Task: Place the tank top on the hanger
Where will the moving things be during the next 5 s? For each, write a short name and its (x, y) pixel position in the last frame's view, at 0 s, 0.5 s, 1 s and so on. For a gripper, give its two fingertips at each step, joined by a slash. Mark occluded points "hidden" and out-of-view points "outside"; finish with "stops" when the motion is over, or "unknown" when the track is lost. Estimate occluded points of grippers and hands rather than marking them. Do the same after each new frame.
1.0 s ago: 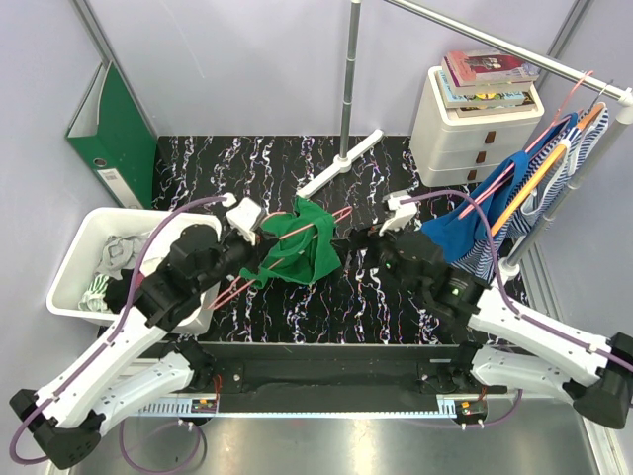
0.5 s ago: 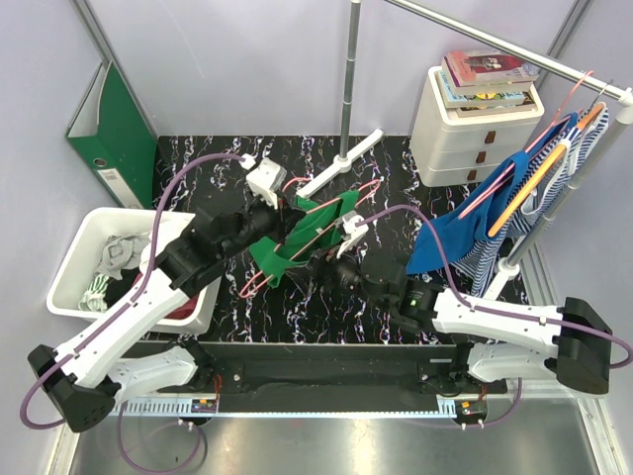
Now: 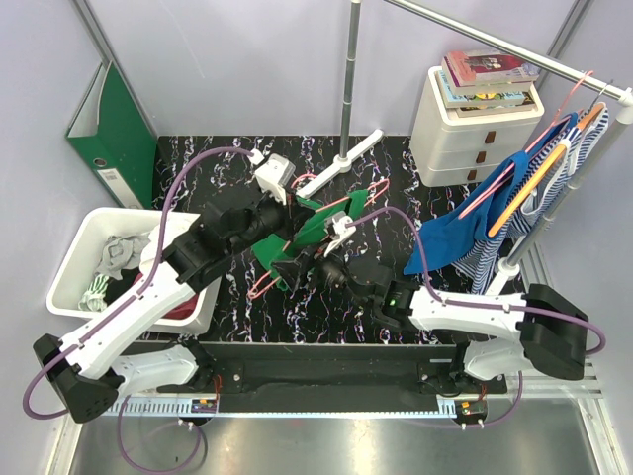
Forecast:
green tank top: (307, 235) (310, 233) (320, 230) (333, 225) (352, 205) (367, 172) (378, 144) (381, 142) (383, 146) (386, 149) (388, 149)
pink wire hanger: (314, 227) (317, 224) (326, 215) (337, 202) (364, 163) (381, 116) (393, 72) (400, 68) (403, 74) (403, 81) (403, 81)
robot's left gripper: (313, 209)/(313, 210) (316, 206)/(317, 207) (319, 202)/(319, 203) (302, 196)/(332, 214) (269, 197)/(302, 215) (251, 207)/(287, 222) stops
robot's right gripper: (273, 262)/(293, 249) (275, 253)/(286, 246) (283, 242)/(283, 242) (292, 232)/(292, 232) (315, 189)/(315, 189) (338, 131)/(338, 131) (347, 87)/(347, 87) (355, 70)/(355, 70) (359, 83)/(359, 83) (369, 78)/(375, 88) (378, 90)/(399, 107)

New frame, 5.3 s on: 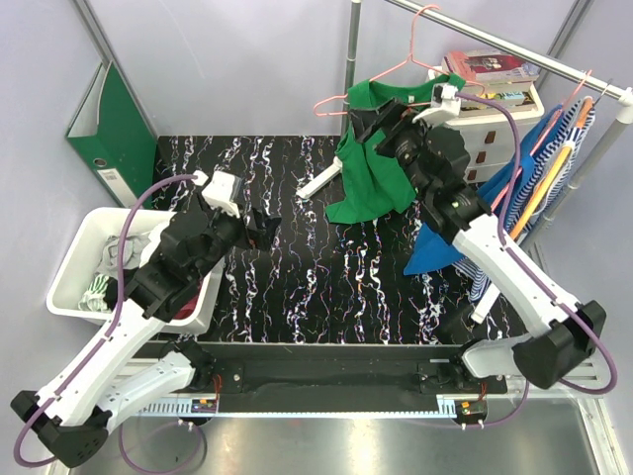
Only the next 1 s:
robot's left gripper: (243, 206)/(279, 216) (218, 215)/(255, 220) (219, 216)/(255, 223)
robot's right gripper: (353, 111)/(382, 120) (336, 217)/(368, 207) (365, 243)/(398, 237)

